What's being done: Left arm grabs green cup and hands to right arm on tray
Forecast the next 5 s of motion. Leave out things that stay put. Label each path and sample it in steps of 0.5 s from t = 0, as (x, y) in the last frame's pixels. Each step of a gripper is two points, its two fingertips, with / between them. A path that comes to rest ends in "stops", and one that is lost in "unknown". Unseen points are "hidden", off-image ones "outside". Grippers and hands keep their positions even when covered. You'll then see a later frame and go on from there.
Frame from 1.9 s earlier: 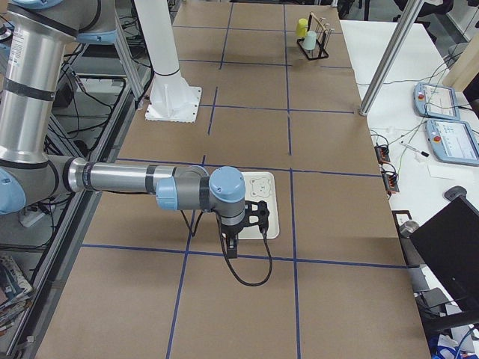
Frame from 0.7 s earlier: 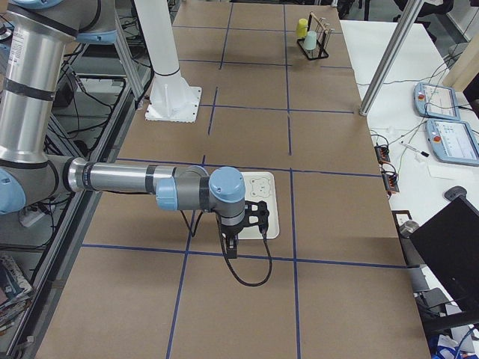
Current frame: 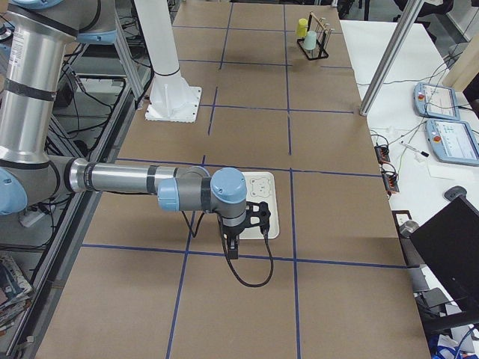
robot's left gripper: outside outside/(290, 0) (300, 8)/(301, 15) (304, 20)/(307, 26) (306, 26)/(310, 34) (306, 30)/(310, 38) (307, 33)/(311, 41) (308, 35)/(311, 44) stops

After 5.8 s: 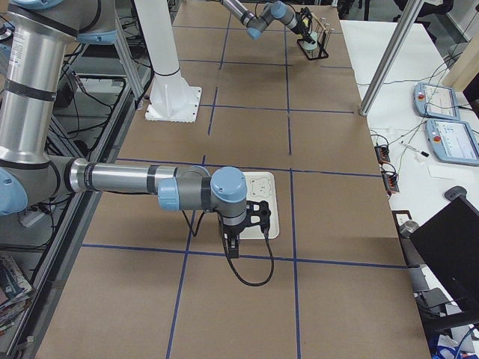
pale green cup: (310, 40) (311, 35) (311, 31) (312, 26) (311, 24) (306, 28) (294, 43) (282, 55) (270, 59) (259, 64) (259, 63)
robot's left gripper: (310, 39)/(313, 46) (312, 36)/(314, 43) (313, 30)/(315, 36) (312, 24)/(313, 31) (311, 19)/(313, 25) (305, 30)/(309, 33) (293, 51)/(297, 52) (282, 58)/(287, 54) (267, 66)/(271, 59) (260, 70)/(263, 62) (259, 69)/(263, 61)
robot's right gripper: (234, 227)/(235, 253) (234, 227)/(235, 253) (234, 227)/(235, 253) (234, 228)/(235, 254) (236, 223)/(236, 249) (248, 202)/(247, 228) (266, 163)/(264, 187) (275, 125)/(273, 147) (270, 97)/(267, 119) (260, 79)/(258, 101) (247, 67)/(246, 87)

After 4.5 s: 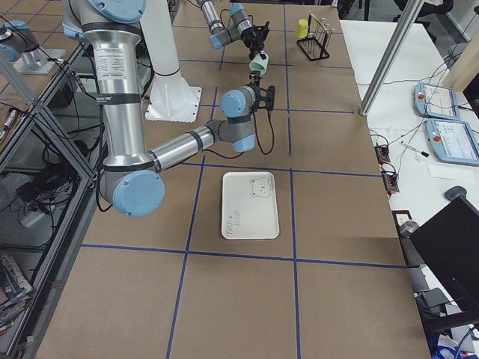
robot's left gripper: (260, 70)/(263, 62) (259, 69)/(263, 60) (260, 70)/(265, 61) (259, 69)/(264, 60) (257, 70)/(262, 60) (255, 73)/(260, 63) (253, 74)/(258, 65) stops
robot's right gripper: (260, 80)/(259, 101) (248, 67)/(246, 87) (249, 57)/(246, 76) (253, 55)/(251, 73) (259, 55)/(256, 73) (259, 53)/(256, 71) (259, 52)/(256, 70) (260, 52)/(257, 70) (259, 53)/(256, 69) (257, 55)/(254, 68) (254, 57)/(252, 68)

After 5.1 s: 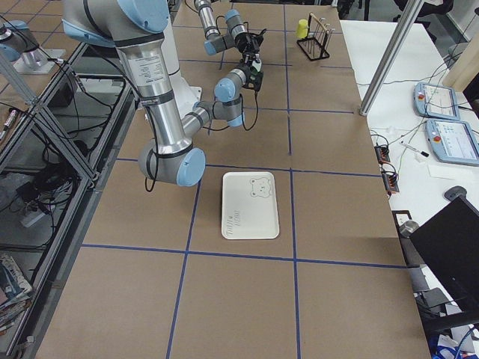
pale green cup: (254, 65) (254, 65) (254, 65) (254, 65) (254, 65) (254, 65) (260, 77) (269, 92) (272, 110) (268, 130) (259, 155)
robot's left gripper: (251, 75)/(257, 66) (251, 75)/(257, 66) (251, 75)/(257, 66) (251, 75)/(257, 64) (251, 75)/(259, 63) (260, 75)/(267, 63) (278, 69)/(286, 58) (289, 57)/(296, 54) (291, 31)/(295, 32) (285, 17)/(283, 21) outside/(277, 6)
robot's right gripper: (254, 57)/(252, 68) (252, 58)/(250, 68) (251, 60)/(250, 65) (251, 60)/(250, 63) (251, 60)/(250, 61) (250, 60)/(250, 61) (255, 70)/(255, 70) (272, 86)/(271, 87) (270, 98)/(270, 99) (267, 124)/(267, 125) (261, 154)/(261, 155)

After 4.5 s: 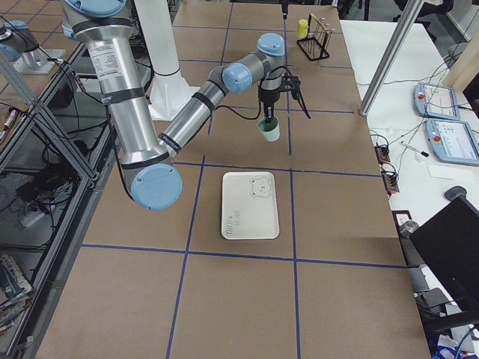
pale green cup: (269, 129) (259, 154) (249, 178) (247, 188) (248, 192) (250, 194) stops
robot's left gripper: (285, 18)/(284, 22) (280, 1)/(278, 7) outside/(268, 1) outside/(267, 0) outside outside outside outside outside/(264, 1) stops
robot's right gripper: (267, 122)/(267, 123) (261, 153)/(261, 154) (247, 174)/(247, 175) (246, 179)/(246, 180) (245, 185)/(245, 185) (249, 186)/(249, 187) (250, 179)/(253, 189) (256, 171)/(260, 190) (235, 204)/(239, 227) (227, 217)/(229, 241) (227, 219)/(229, 243)

